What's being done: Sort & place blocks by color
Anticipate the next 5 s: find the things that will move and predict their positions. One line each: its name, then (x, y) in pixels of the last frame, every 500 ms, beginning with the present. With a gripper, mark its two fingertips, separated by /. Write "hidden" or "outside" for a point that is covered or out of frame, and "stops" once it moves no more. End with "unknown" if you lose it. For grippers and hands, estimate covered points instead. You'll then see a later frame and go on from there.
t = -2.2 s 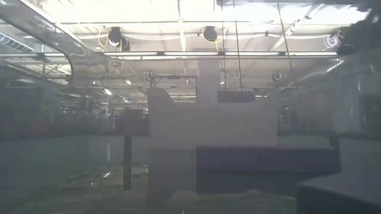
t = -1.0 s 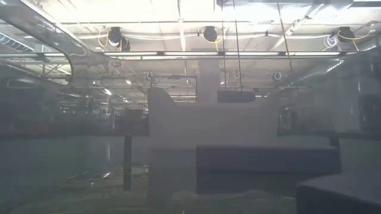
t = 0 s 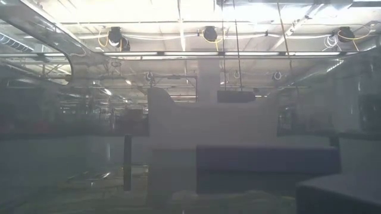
long purple block: hidden hidden hidden hidden hidden hidden hidden hidden hidden (305, 107) (254, 182)

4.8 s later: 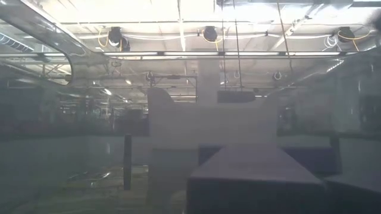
robot's left gripper: outside outside outside outside outside outside outside outside outside outside (142, 20)/(147, 14)
robot's right gripper: outside outside outside outside outside outside outside (233, 52)/(232, 56) (213, 70)/(212, 77) (212, 56)/(211, 67) (238, 56)/(237, 64)

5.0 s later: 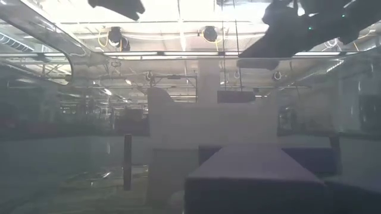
robot's left gripper: (142, 20)/(147, 14) (106, 28)/(109, 20) (85, 58)/(88, 51) (83, 78)/(85, 71) (79, 97)/(80, 90) (74, 95)/(66, 84) (79, 72)/(64, 62) (93, 91)/(86, 87) (100, 79)/(100, 77) (96, 78)/(101, 75) (96, 78)/(101, 75)
robot's right gripper: (238, 56)/(237, 64) (262, 68)/(261, 76) (274, 82)/(272, 90) (276, 87)/(274, 94) stops

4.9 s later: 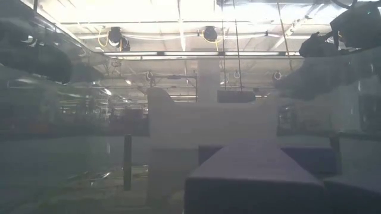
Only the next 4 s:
robot's right gripper: (277, 88)/(275, 95) (277, 88)/(275, 95) (276, 54)/(275, 65) (279, 49)/(283, 59) (282, 55)/(289, 63) stops

